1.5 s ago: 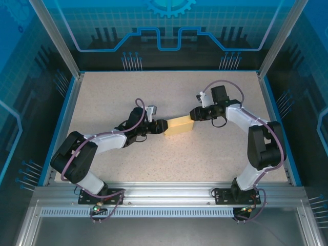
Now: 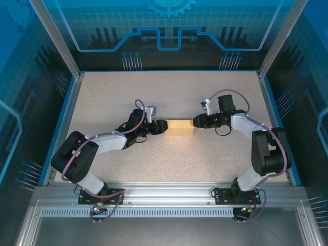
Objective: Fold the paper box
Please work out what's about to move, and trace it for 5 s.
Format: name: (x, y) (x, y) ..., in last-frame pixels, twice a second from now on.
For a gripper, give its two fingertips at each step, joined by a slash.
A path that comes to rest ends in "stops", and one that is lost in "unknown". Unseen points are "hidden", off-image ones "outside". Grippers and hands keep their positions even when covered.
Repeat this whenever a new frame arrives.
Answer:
yellow paper box: (179, 128) (179, 128) (179, 128) (179, 127) (179, 125) (178, 119) (178, 114) (178, 112) (177, 117) (177, 121) (177, 121)
robot's left gripper: (159, 125)/(167, 124) (159, 125)/(167, 124) (159, 124)/(167, 124) (160, 125)/(167, 124) (160, 122)/(169, 121) (163, 121)/(170, 120) (163, 108)/(170, 106) (162, 110)/(170, 108) (162, 124)/(169, 122) (162, 124)/(170, 123) (153, 116)/(163, 117)
robot's right gripper: (191, 124)/(195, 124) (191, 123)/(195, 123) (193, 125)/(196, 125) (192, 125)/(196, 126) (191, 123)/(196, 123) (188, 123)/(194, 123) (186, 109)/(192, 109) (186, 110)/(192, 111) (185, 120)/(191, 120) (188, 125)/(194, 125) (194, 114)/(204, 111)

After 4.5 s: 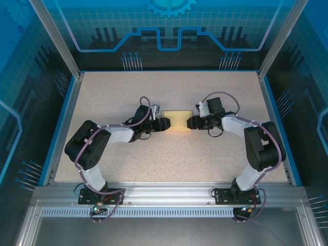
robot's left gripper: (162, 124)/(170, 123) (153, 116)/(163, 117) (125, 105)/(143, 108) (109, 112)/(128, 113) (109, 115)/(127, 115) (105, 115)/(123, 115) (107, 114)/(124, 114) stops
robot's right gripper: (188, 125)/(194, 125) (194, 114)/(204, 111) (210, 105)/(230, 100) (219, 114)/(238, 113) (215, 115)/(234, 114) (213, 115)/(231, 113) (213, 117)/(230, 114) stops

